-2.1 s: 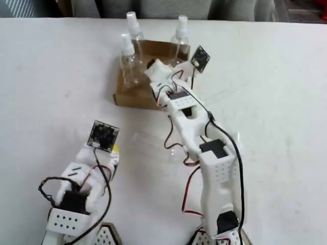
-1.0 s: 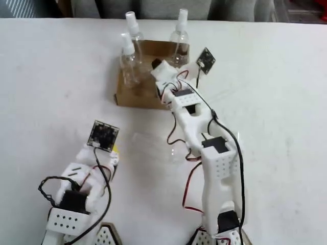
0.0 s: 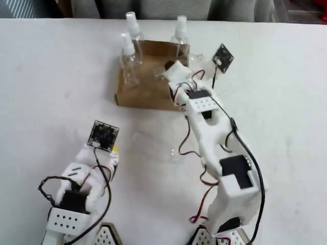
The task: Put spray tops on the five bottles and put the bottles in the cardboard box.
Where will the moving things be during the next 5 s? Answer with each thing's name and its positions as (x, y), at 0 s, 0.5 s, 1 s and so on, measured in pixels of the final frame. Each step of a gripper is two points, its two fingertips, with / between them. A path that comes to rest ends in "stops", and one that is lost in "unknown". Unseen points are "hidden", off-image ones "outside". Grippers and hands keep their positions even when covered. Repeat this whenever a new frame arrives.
clear plastic bottle: (179, 67) (190, 76) (197, 124) (202, 136) (207, 149) (211, 159) stops
left gripper: (109, 142)/(115, 144) (109, 142)/(115, 144) (109, 142)/(115, 144) (112, 139)/(118, 141) (115, 136)/(121, 138) (126, 135)/(131, 138) (168, 144)/(172, 149) (198, 154)/(199, 160) (177, 160)/(179, 166) (159, 143)/(163, 148) (137, 125)/(142, 128)
right gripper: (169, 62)/(181, 76) (177, 75)/(193, 87) (186, 135)/(208, 136) (202, 139)/(223, 142) (217, 144)/(239, 148) (233, 149)/(254, 155) (250, 157)/(268, 165) (260, 160)/(276, 170) (240, 143)/(259, 150) (223, 111)/(242, 113) (213, 99)/(233, 100)

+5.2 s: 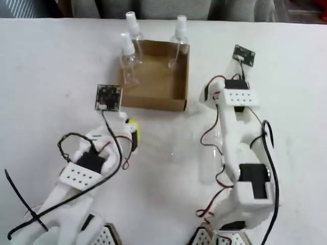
clear plastic bottle: (157, 146) (157, 146) (157, 146) (157, 146) (157, 146) (157, 146) (157, 146) (157, 146) (157, 146) (159, 148) (161, 152)
white spray top with tube: (203, 104) (203, 104) (203, 104) (203, 104) (203, 104) hidden hidden hidden hidden hidden (168, 179)
left gripper: (128, 118)/(134, 119) (128, 118)/(134, 119) (120, 120)/(127, 121) (113, 123)/(120, 123) (109, 124)/(115, 125) (109, 124)/(115, 125) (109, 125)/(115, 126) (100, 125)/(107, 126) (48, 133)/(55, 132) (25, 138)/(32, 136) (38, 139)/(44, 137)
right gripper: (209, 94)/(229, 95) (198, 93)/(217, 97) (197, 98)/(213, 102) (196, 103)/(209, 107) (192, 108)/(203, 111) (187, 111)/(198, 114) (195, 112)/(205, 115) (193, 105)/(204, 108) (163, 131)/(174, 130) (158, 146)/(170, 144) (174, 139)/(189, 138)

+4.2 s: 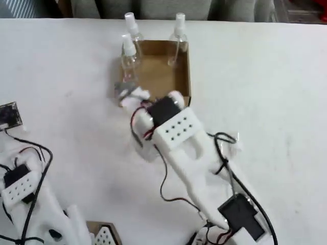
clear plastic bottle: (157, 146) (160, 150) (162, 153) (162, 153) (162, 152) (162, 152) (162, 152) (161, 149) (161, 150) stops
left gripper: (18, 138)/(25, 136) (30, 138)/(37, 137) (42, 139)/(49, 138) (83, 153)/(83, 159) (125, 168)/(117, 180) (149, 181)/(134, 200) (153, 173)/(144, 196) (156, 173)/(153, 184) (138, 169)/(138, 179) (120, 164)/(122, 174) (106, 161)/(110, 169)
right gripper: (148, 151)/(158, 148) (164, 143)/(178, 142) (181, 136)/(197, 135) (200, 135)/(217, 136) (218, 134)/(237, 137) (232, 134)/(251, 137) (232, 135)/(251, 138) (232, 135)/(251, 138) (223, 135)/(244, 138) (214, 135)/(237, 137) (206, 137)/(231, 138)

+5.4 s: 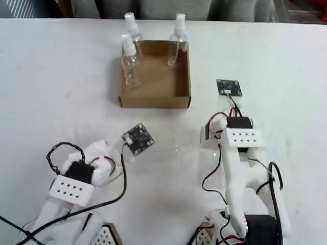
clear plastic bottle: (211, 159) (211, 159) (218, 146) (226, 134) (213, 116) (195, 107) (181, 115) (172, 131) stops
white spray top with tube: hidden hidden hidden hidden hidden (90, 89) (109, 58) (192, 54) (189, 61) (182, 73) (181, 96)
left gripper: (106, 161)/(110, 169) (106, 161)/(110, 169) (106, 161)/(110, 169) (106, 161)/(110, 169) (110, 149)/(118, 156) (89, 102)/(105, 105) (96, 50)/(123, 51) (186, 42)/(210, 53) (184, 51)/(207, 64) (178, 62)/(198, 73) (175, 91)/(194, 99)
right gripper: (204, 144)/(230, 145) (201, 150)/(225, 151) (210, 138)/(232, 140) (218, 125)/(239, 129) (203, 101)/(225, 105) (182, 93)/(207, 91) (166, 105)/(191, 99) (152, 126)/(181, 113) (153, 128)/(181, 117) stops

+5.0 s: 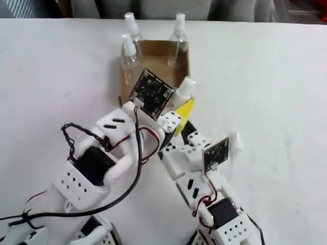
clear plastic bottle: (173, 131) (173, 131) (173, 126) (197, 112) (190, 111) (184, 118) (184, 119) (185, 117) (189, 107) (189, 90) (183, 75)
white spray top with tube: (181, 96) (178, 109) (178, 105) (207, 96) (204, 93) (197, 97) (202, 106) (207, 113) (210, 104) (205, 79) (197, 59)
left gripper: (175, 91)/(194, 99) (173, 100)/(192, 114) (163, 105)/(186, 121) (157, 132)/(161, 136) (188, 162)/(191, 166) (184, 150)/(188, 162) (182, 144)/(186, 154) (181, 141)/(185, 148) (174, 144)/(177, 149) (116, 126)/(120, 128) (62, 117)/(66, 117)
right gripper: (154, 128)/(183, 117) (154, 127)/(184, 117) (159, 115)/(186, 109) (185, 101)/(214, 100) (181, 99)/(212, 99) (174, 107)/(203, 106) (177, 108)/(202, 106) (180, 108)/(202, 104) (184, 97)/(207, 95) (182, 78)/(209, 79) (177, 64)/(202, 63)

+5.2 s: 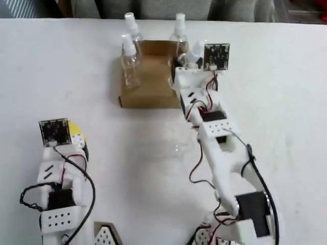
clear plastic bottle: (182, 71) (178, 65) (177, 69) (177, 69) (176, 70) (175, 70) (174, 70) (174, 70) (175, 71) (176, 72) (178, 73)
white spray top with tube: (194, 54) (187, 50) (183, 51) (182, 50) (182, 50) (182, 50) (185, 51) (186, 52) (183, 52) hidden hidden
left gripper: (64, 120)/(68, 120) (75, 126)/(80, 125) stops
right gripper: (174, 58)/(198, 58) (170, 54)/(192, 54) (169, 56)/(191, 56) (169, 56)/(190, 56) (169, 56)/(190, 56) (168, 56)/(189, 57) (170, 55)/(190, 58) (170, 56)/(191, 58) (168, 58)/(189, 55) (168, 60)/(189, 55) (168, 63)/(189, 56)

